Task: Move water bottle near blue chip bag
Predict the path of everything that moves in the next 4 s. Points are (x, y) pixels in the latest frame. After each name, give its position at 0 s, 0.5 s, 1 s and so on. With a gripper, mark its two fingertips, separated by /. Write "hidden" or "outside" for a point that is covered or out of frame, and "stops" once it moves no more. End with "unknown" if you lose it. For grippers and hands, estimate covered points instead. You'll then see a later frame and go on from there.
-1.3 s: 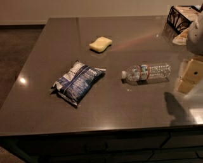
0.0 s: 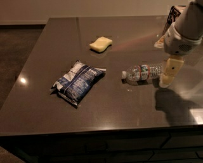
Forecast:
clear plastic water bottle: (147, 72) (147, 72) (146, 72) (143, 72) (141, 72) (131, 74) (123, 76) (117, 79) (113, 82)
robot gripper: (163, 86)/(155, 46) (161, 88)/(151, 51) (157, 86)/(148, 56) (152, 83)/(145, 61) (146, 80)/(142, 66) (137, 82)/(132, 67) (130, 84)/(125, 69) (124, 87)/(118, 72) (121, 89)/(115, 74)

